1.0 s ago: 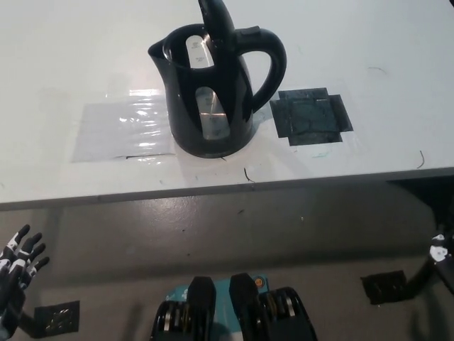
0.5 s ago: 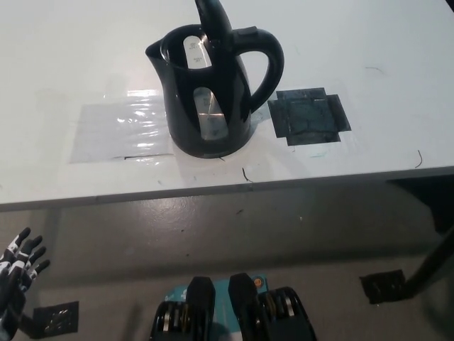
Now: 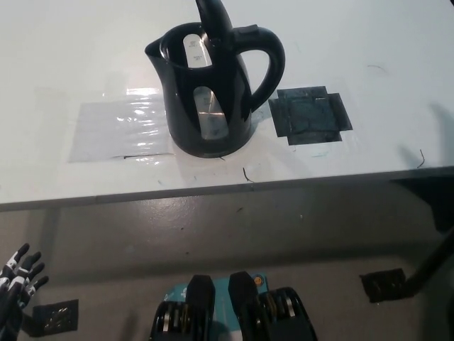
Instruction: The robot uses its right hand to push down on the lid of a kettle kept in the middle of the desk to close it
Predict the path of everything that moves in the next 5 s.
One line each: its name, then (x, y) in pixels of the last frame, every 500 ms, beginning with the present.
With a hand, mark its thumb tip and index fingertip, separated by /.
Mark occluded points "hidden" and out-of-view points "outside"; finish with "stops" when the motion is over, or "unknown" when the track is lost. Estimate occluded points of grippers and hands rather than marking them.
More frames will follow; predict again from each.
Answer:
black kettle lid: (216, 15) (216, 15) (216, 15) (216, 15) (209, 18) (196, 29) (186, 37) (184, 39) (191, 45) (193, 45) (194, 43)
left robot hand: (27, 245)/(39, 254) (28, 253)/(40, 261) (31, 256)/(44, 264) (35, 260)/(48, 268) (46, 262)/(58, 270) (64, 264)/(75, 273) (82, 264)/(93, 272) (86, 259)/(97, 268) (83, 257)/(94, 265) (79, 259)/(90, 267) (74, 262)/(86, 271)
right robot hand: outside (337, 0)/(372, 0) (263, 0)/(296, 0) (205, 0)/(237, 0) (167, 0)/(197, 0) (154, 0)/(181, 0) (143, 2)/(172, 0) (140, 2)/(168, 0) (148, 16)/(176, 0) (148, 17)/(179, 0) (172, 6)/(205, 0)

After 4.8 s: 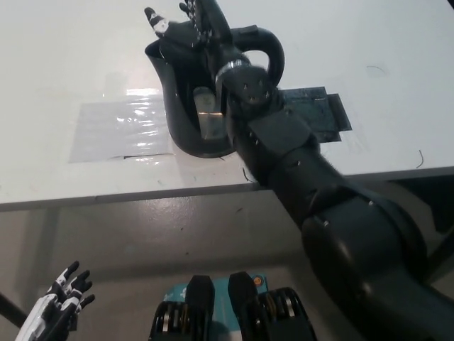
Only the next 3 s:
left robot hand: (77, 263)/(89, 272) (70, 261)/(82, 270) (66, 261)/(78, 270) (60, 258)/(72, 267) (51, 251)/(63, 260) (51, 249)/(63, 258) (52, 247)/(64, 255)
right robot hand: (148, 9)/(179, 0) (209, 0)/(245, 0) (300, 0)/(337, 0) (384, 32)/(422, 13) (412, 158)/(445, 92) (401, 217)/(431, 169) (399, 234)/(427, 197)

